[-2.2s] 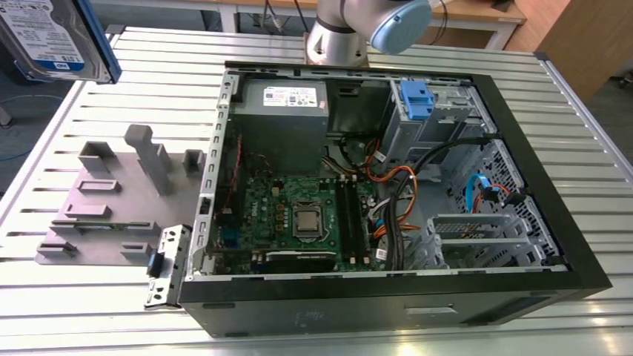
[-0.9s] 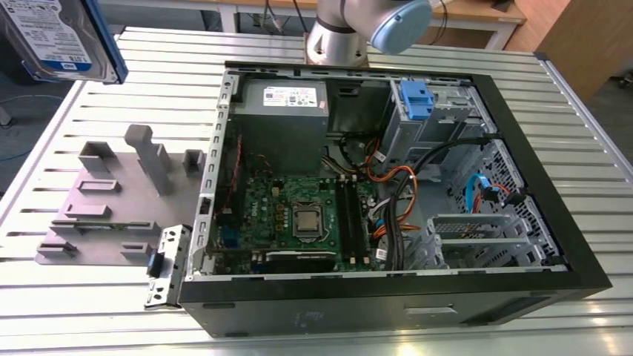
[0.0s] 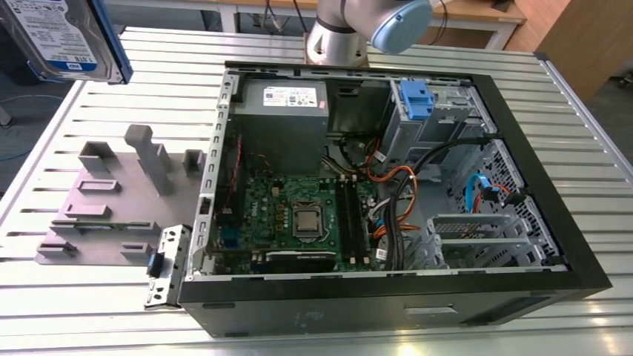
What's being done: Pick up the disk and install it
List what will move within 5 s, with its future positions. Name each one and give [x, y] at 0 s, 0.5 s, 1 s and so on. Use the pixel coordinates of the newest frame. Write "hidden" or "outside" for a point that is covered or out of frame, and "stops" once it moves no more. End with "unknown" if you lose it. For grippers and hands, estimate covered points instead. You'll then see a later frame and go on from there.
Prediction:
hard disk in blue caddy: [63, 36] [67, 36] [70, 36] [75, 36] [83, 36] [90, 36] [95, 36] [97, 36] stops

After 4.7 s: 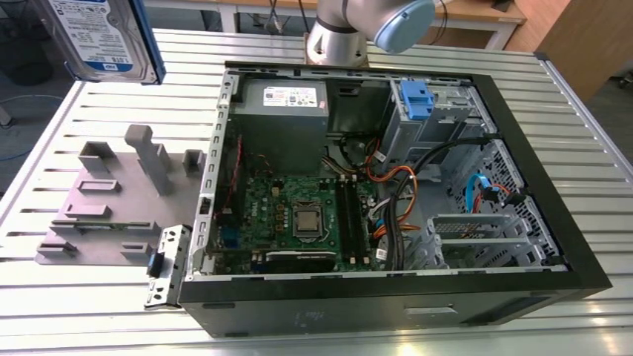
hard disk in blue caddy: [100, 36] [102, 36] [103, 36] [105, 36] [106, 36] [108, 36] [109, 36] [111, 36] [113, 36] stops

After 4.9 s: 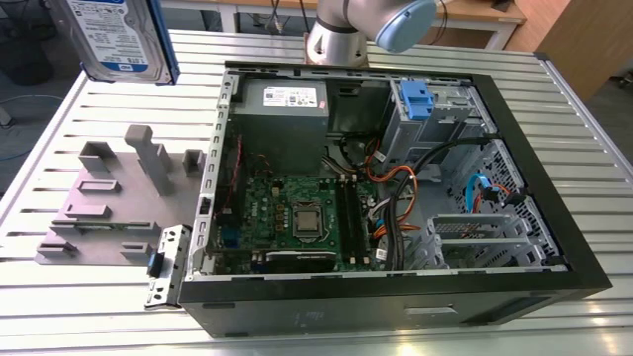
hard disk in blue caddy: [116, 36] [120, 36] [124, 36] [129, 36] [134, 36] [139, 37] [145, 37] [151, 37] stops

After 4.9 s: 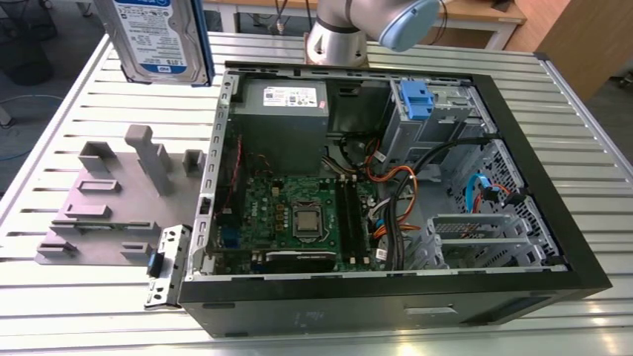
hard disk in blue caddy: [154, 37] [159, 37] [164, 37] [169, 37] [175, 37] [180, 38] [186, 38] [193, 38] [199, 38] [205, 38] [211, 38]

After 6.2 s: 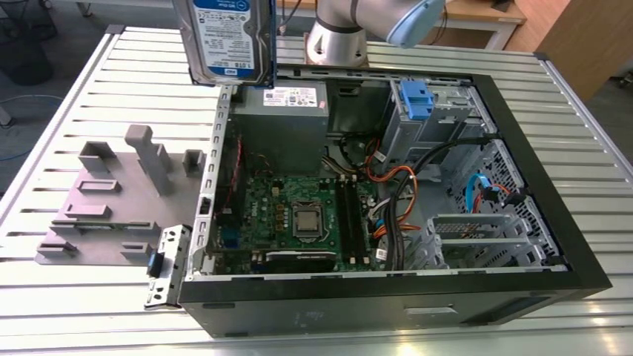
hard disk in blue caddy: [225, 38] [226, 38] [227, 38] [230, 38] [235, 38] [240, 38] [245, 38] [249, 39] [253, 39] stops

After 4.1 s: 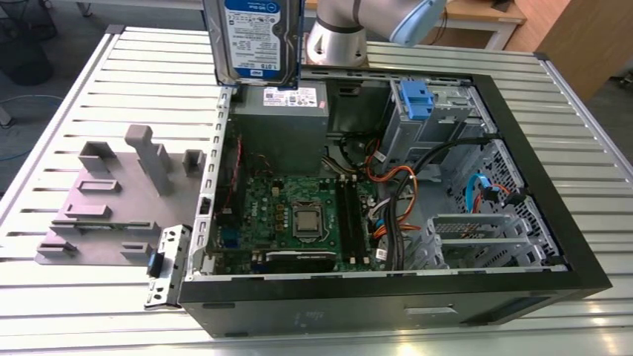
hard disk in blue caddy: [253, 39] [255, 39] [257, 39] [260, 39] [262, 39] [265, 39] [270, 39] [274, 39] [279, 40] [285, 40] [291, 40]

